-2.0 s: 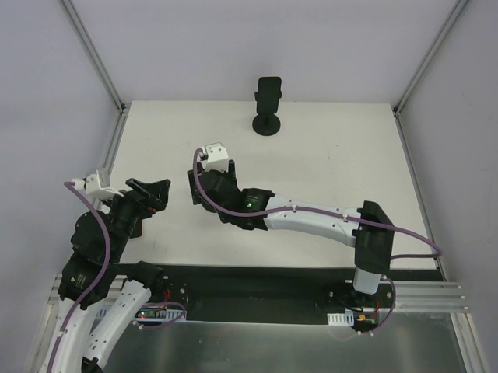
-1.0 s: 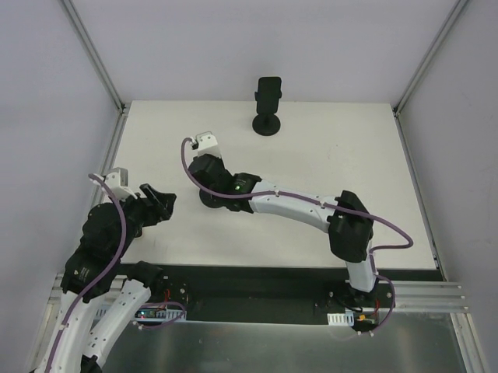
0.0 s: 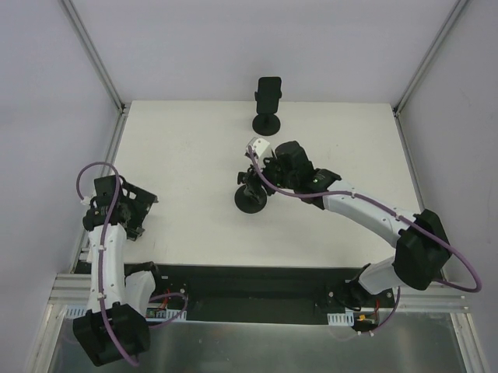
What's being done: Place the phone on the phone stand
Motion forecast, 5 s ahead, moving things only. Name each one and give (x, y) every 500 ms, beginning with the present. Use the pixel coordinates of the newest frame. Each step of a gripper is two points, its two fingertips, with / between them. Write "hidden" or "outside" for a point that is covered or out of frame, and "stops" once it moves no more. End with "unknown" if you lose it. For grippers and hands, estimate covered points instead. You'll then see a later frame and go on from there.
black phone with light case: (132, 218) (132, 218) (133, 218) (145, 212) (145, 211) (145, 211) (153, 197) (161, 183) (166, 182) (171, 184) (177, 186)
robot's left gripper: (143, 227)/(157, 201) (110, 226)/(119, 199) (121, 230)/(130, 205) (137, 227)/(153, 205) (138, 226)/(153, 204) (142, 223)/(152, 204) (145, 220)/(154, 204) (158, 191)/(171, 178) (168, 189)/(181, 180) (171, 193)/(184, 184) (177, 193)/(191, 186)
robot's right gripper: (245, 192)/(258, 174) (252, 198)/(267, 176) (255, 194)/(271, 173) (255, 193)/(270, 172) (255, 192)/(271, 171) (258, 192)/(274, 172) (270, 180)/(292, 163) (259, 183)/(281, 170) (194, 212)/(210, 195) (175, 202)/(180, 199) (186, 202)/(187, 200)

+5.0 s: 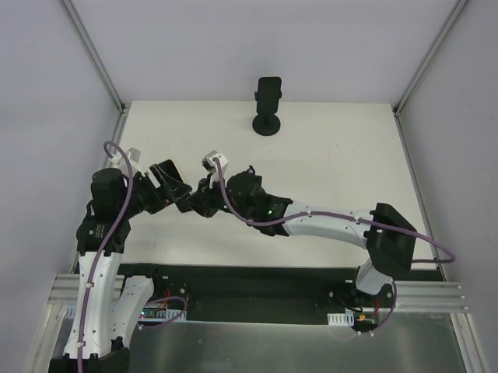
black phone with light case: (176, 186) (193, 200) (211, 195) (219, 199) (218, 195) (188, 185) (189, 186) (197, 192) (206, 193) (232, 196) (260, 190)
robot's left gripper: (176, 193)/(189, 186) (191, 182)/(204, 183) (208, 182)/(209, 191) (225, 188)/(224, 193) (223, 181)/(224, 182) (187, 171)/(189, 171) (187, 171)/(189, 171) (197, 179)/(199, 179) (208, 183)/(209, 184) (243, 190)/(244, 192) (270, 184)/(270, 186)
robot's right gripper: (184, 201)/(185, 200) (201, 212)/(202, 210) (221, 209)/(221, 207) (226, 212)/(226, 210) (227, 208)/(233, 188) (251, 179)/(275, 175) (251, 189)/(264, 186) (252, 185)/(262, 183) (260, 180)/(261, 180) (260, 179)/(260, 178) (259, 176)/(259, 176)

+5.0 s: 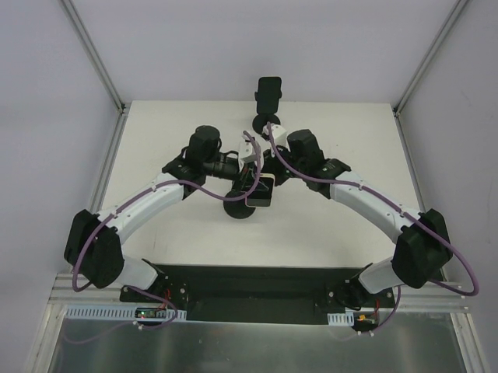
black phone with light case: (260, 190) (262, 190) (264, 191) (260, 189) (259, 189) (258, 180) (242, 161) (232, 185) (225, 180) (222, 177) (222, 177)
black round-base phone stand: (244, 197) (242, 201) (241, 204) (241, 203) (248, 203) (252, 194) (234, 171) (226, 189) stops
robot's left gripper: (270, 184)/(270, 186) (274, 185)/(273, 186) (274, 186)/(274, 188) (261, 182)/(261, 184) (245, 178)/(246, 180) (259, 168)/(261, 170) (242, 150)/(244, 151) (240, 179)/(241, 181) (231, 169)/(232, 171) (205, 160)/(224, 176) (198, 210)/(213, 210)
robot's right gripper: (259, 176)/(259, 175) (259, 176)/(259, 176) (255, 181)/(255, 181) (254, 180)/(254, 180) (257, 185)/(257, 184) (267, 192)/(267, 192) (267, 183)/(269, 183) (254, 192)/(272, 176) (253, 199)/(269, 182) (254, 197)/(270, 181) (256, 197)/(272, 180)

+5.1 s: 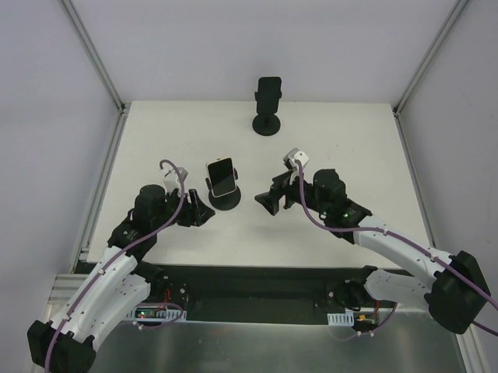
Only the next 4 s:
black phone with light case: (222, 177) (223, 177) (225, 172) (226, 153) (220, 111) (225, 101) (223, 102) (220, 103) (219, 104)
black round-base phone stand: (224, 191) (224, 191) (225, 187) (227, 173) (221, 128) (230, 118) (227, 119) (224, 122) (223, 123)
robot's left gripper: (203, 209)/(214, 210) (205, 161)/(218, 169) (223, 162)/(225, 165) (227, 135)/(227, 137) (222, 93)/(223, 95) (222, 82)/(223, 83) (219, 83)/(219, 86) (210, 70)/(216, 88) (153, 56)/(184, 55)
robot's right gripper: (255, 197)/(272, 180) (255, 196)/(272, 179) (257, 197)/(273, 179) (262, 196)/(279, 179) (268, 186)/(286, 172) (264, 188)/(281, 174) (262, 188)/(279, 174) (262, 188)/(279, 174) (292, 171)/(319, 169)

